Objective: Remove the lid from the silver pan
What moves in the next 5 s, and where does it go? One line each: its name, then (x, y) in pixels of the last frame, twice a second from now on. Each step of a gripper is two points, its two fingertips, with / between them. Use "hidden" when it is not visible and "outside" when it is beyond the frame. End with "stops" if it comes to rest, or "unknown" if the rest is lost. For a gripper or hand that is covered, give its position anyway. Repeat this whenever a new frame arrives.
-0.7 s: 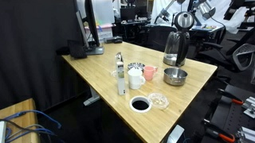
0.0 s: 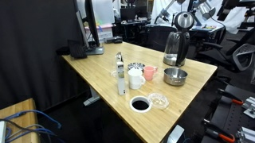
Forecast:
gripper: (219, 15)/(221, 20) (218, 16)/(220, 20) (204, 16)/(205, 20) (171, 25)/(168, 29) (168, 25)/(165, 29) (166, 25)/(163, 29) (153, 31)/(150, 36) (145, 44)/(145, 49) (143, 44)/(143, 49) (139, 49)/(141, 56) (138, 50)/(140, 57)

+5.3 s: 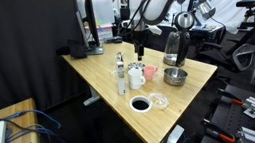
silver pan lid: (136, 66) (136, 66) (136, 65) (136, 65) (137, 65) (137, 65) (138, 62) (139, 58) (140, 53) (144, 56) (150, 60)
gripper: (136, 53)/(140, 60) (137, 59)/(142, 66) (135, 59)/(140, 66) (134, 60)/(140, 66) (135, 62)/(138, 66) (136, 65)/(137, 65) (136, 65)/(137, 65) (135, 60)/(135, 60) (137, 54)/(137, 54) (149, 54)/(149, 54) (157, 63)/(157, 63)

